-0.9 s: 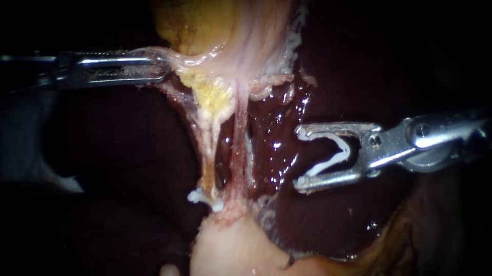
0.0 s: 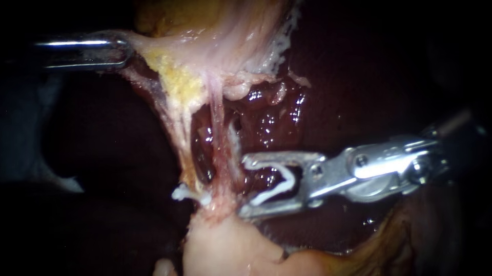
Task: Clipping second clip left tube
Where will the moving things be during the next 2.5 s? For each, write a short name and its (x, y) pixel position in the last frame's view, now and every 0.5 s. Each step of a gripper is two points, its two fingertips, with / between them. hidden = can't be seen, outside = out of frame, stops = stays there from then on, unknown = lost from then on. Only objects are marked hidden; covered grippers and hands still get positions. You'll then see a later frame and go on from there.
white surgical clip: (274, 183) (226, 178) (209, 187) (187, 194) (178, 210) (174, 224)
gallbladder with duct and artery: (206, 56) (206, 56) (206, 57) (206, 58) (205, 62) (203, 66)
small white locking clip: (191, 195) (191, 195) (190, 197) (185, 200) (179, 210) (172, 221)
right gripper: (244, 161)/(240, 213) (202, 160)/(196, 207) (186, 169)/(181, 215) (162, 179)/(160, 224) (151, 194)/(150, 241) (145, 210)/(144, 253)

